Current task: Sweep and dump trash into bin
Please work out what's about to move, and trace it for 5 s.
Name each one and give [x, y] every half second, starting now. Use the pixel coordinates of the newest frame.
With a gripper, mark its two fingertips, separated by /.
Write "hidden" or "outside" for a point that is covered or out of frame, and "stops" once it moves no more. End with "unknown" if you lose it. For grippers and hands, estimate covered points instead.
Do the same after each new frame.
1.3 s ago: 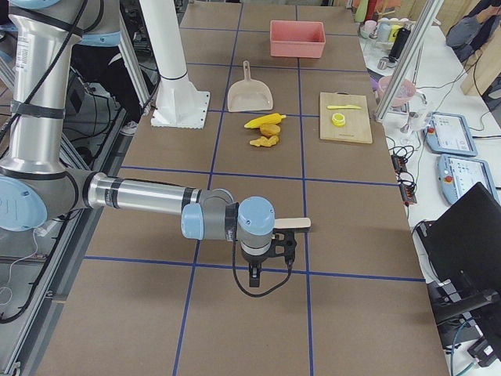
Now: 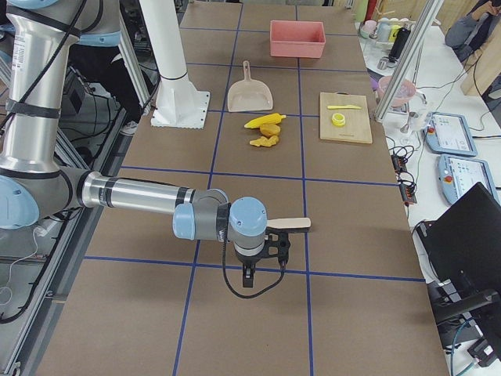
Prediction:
beige hand brush: [273, 224] [273, 224] [273, 224] [273, 224] [273, 224] [273, 224] [274, 226] [276, 223] [282, 213] [288, 201] [294, 189]
robot's left gripper: outside outside outside outside outside outside outside outside/[280, 3] [285, 18]/[275, 23] [277, 42]/[263, 44] [266, 56]/[251, 57]
robot's right gripper: [251, 252]/[249, 280] [253, 246]/[252, 274] [256, 233]/[255, 260] [259, 212]/[258, 235] [255, 210]/[255, 232] [254, 215]/[253, 235] [252, 221]/[251, 232] [253, 220]/[253, 226] [260, 210]/[260, 217] [262, 196]/[262, 202] [270, 183]/[270, 189]

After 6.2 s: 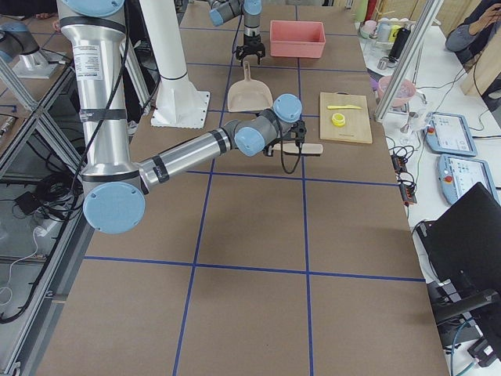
beige hand brush: [293, 149] [281, 149] [269, 148] [262, 145] [259, 141] [258, 141] [259, 143] [256, 142] [252, 139] [251, 131] [250, 124]
beige dustpan: [250, 91] [250, 91] [250, 91] [250, 91] [250, 90] [252, 89] [257, 90] [262, 94] [266, 98] stops
yellow toy corn cob: hidden hidden hidden [265, 121] [265, 121] [265, 121] [265, 121] [264, 119] [264, 117] [263, 110] [262, 103]
orange-brown toy potato: hidden hidden hidden [270, 130] hidden [270, 129] [270, 129] [271, 128] [273, 126] [277, 122] [281, 117]
tan toy ginger root: hidden hidden hidden hidden hidden hidden hidden hidden [264, 132] [264, 123] [263, 114]
robot's left gripper: [256, 68]/[241, 69] [254, 74]/[239, 75] [252, 77]/[237, 78] [252, 78]/[237, 79] [248, 82]/[240, 82] [247, 80]/[241, 81] [253, 78]/[247, 78] [258, 84]/[253, 84] [260, 87]/[255, 87] stops
robot's right gripper: [264, 143]/[264, 149] [249, 140]/[250, 146] [243, 153]/[244, 159] [239, 149]/[240, 155] [239, 140]/[240, 146] [239, 141]/[239, 147] [240, 141]/[240, 147] [237, 140]/[237, 146] [233, 133]/[233, 139] [231, 121]/[230, 126] [229, 108]/[229, 113]

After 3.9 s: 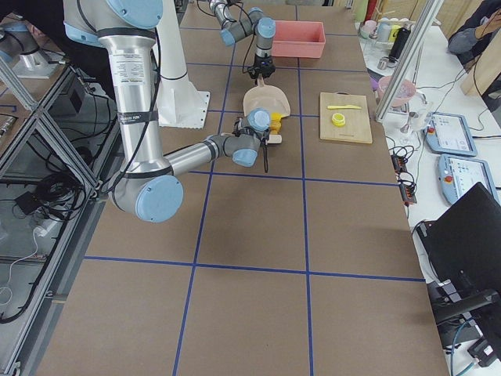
beige hand brush: [252, 139] [251, 132] [250, 124] [250, 117] [253, 111] [255, 105] [260, 120] [255, 131] [252, 130] [252, 122] [253, 114]
yellow toy corn cob: [264, 117] [263, 111] [262, 104] [261, 98] [261, 98] [261, 98] hidden [262, 99] stops
orange-brown toy potato: [272, 126] [276, 122] [280, 118] [282, 115] [277, 120] [271, 125] hidden [271, 125] [273, 121] [277, 115] [281, 109]
tan toy ginger root: [265, 132] [264, 124] [263, 115] [262, 108] [262, 110] [262, 113] hidden [262, 111] [263, 110] [265, 107] [266, 105]
robot's right gripper: [233, 134]/[233, 140] [231, 122]/[231, 127] [229, 109]/[229, 114] [228, 100]/[228, 105] [229, 98]/[229, 103] [235, 95]/[235, 101] [242, 114]/[241, 119] [237, 126]/[236, 131] [233, 120]/[232, 125] [237, 112]/[236, 117] [236, 106]/[235, 111]

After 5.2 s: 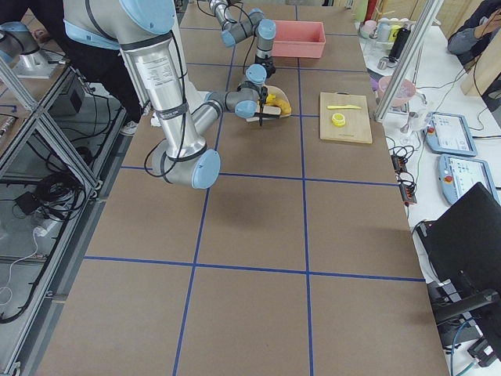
beige hand brush: [253, 110] [256, 110] [258, 110] [261, 110] [274, 125] [288, 141] [286, 165] [271, 193] [252, 220] [233, 235] [226, 236]
beige dustpan: [267, 99] [268, 97] [270, 96] [271, 95] [280, 86] [289, 76] [307, 49] [315, 23] [312, 6] [299, 2] [285, 5]
yellow toy corn cob: [261, 99] [263, 97] [265, 96] [267, 95] [273, 86] [279, 77] [297, 51] [308, 25] [308, 7] [300, 2] [287, 6]
orange-brown toy potato: [283, 107] [284, 106] [286, 105] [288, 104] [296, 90] [305, 76] [317, 45] [322, 18] [317, 4] hidden hidden
tan toy ginger root: [267, 103] [268, 103] [270, 102] [271, 101] [279, 92] [287, 82] [305, 55] [317, 28] [318, 9] hidden [285, 3]
robot's left gripper: [260, 87]/[255, 87] [261, 87]/[256, 88] [262, 87]/[257, 88] [264, 87]/[259, 87] [268, 86]/[263, 87] [274, 79]/[269, 80] [288, 50]/[283, 52] [296, 23]/[293, 26] [286, 10]/[284, 12] [272, 2]/[271, 4] [257, 3]/[257, 5]
robot's right gripper: [235, 103]/[235, 108] [235, 102]/[234, 107] [237, 104]/[236, 109] [243, 104]/[242, 109] [255, 108]/[254, 114] [267, 132]/[267, 137] [263, 164]/[264, 170] [255, 194]/[256, 200] [230, 221]/[230, 227] [207, 236]/[207, 243] [204, 232]/[203, 239]

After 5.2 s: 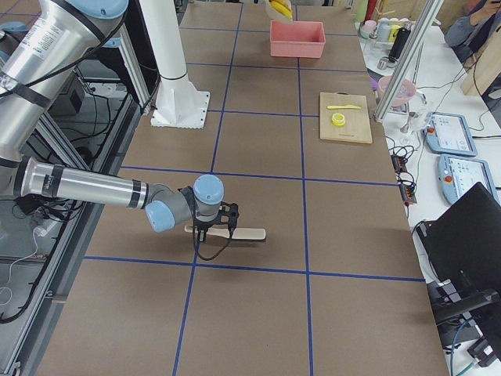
beige dustpan: [279, 8] [274, 11] [269, 14] [267, 16] [274, 14] [279, 13] [283, 11] [301, 6] [306, 14] [303, 30] [299, 45]
yellow toy corn cob: [281, 9] [277, 13] [273, 17] [273, 22] [291, 36] [298, 39] stops
robot's left gripper: [253, 6]/[253, 8] [248, 11]/[248, 13] [244, 11]/[244, 13] [245, 9]/[245, 11] [253, 7]/[254, 8] [259, 4]/[260, 5] outside/[262, 1] outside outside [297, 10]/[295, 12] [287, 38]/[283, 39]
robot's right gripper: [203, 229]/[202, 235] [202, 225]/[202, 231] [204, 226]/[203, 232] [205, 222]/[203, 236] [210, 214]/[208, 237] [228, 225]/[228, 249] [255, 241]/[257, 266] [262, 251]/[263, 278] [265, 246]/[266, 273] [269, 239]/[272, 266] [270, 233]/[274, 259]

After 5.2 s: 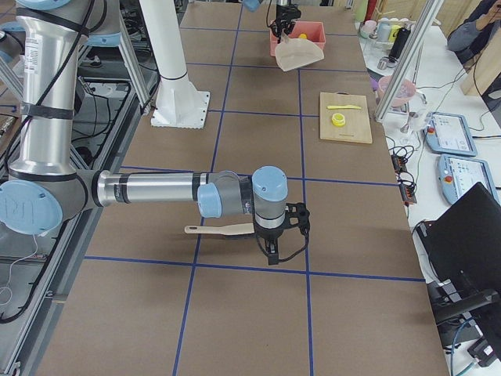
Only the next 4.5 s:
beige dustpan: [297, 52] [278, 67] [267, 76] [263, 82] [260, 88] stops
robot's left gripper: [282, 46]/[277, 47] [271, 61]/[266, 61] [263, 72]/[257, 72] [261, 78]/[256, 77] [262, 78]/[255, 78] [271, 69]/[255, 68] [280, 49]/[266, 53] [288, 24]/[279, 31] [281, 3]/[279, 9] [275, 1]/[276, 8]

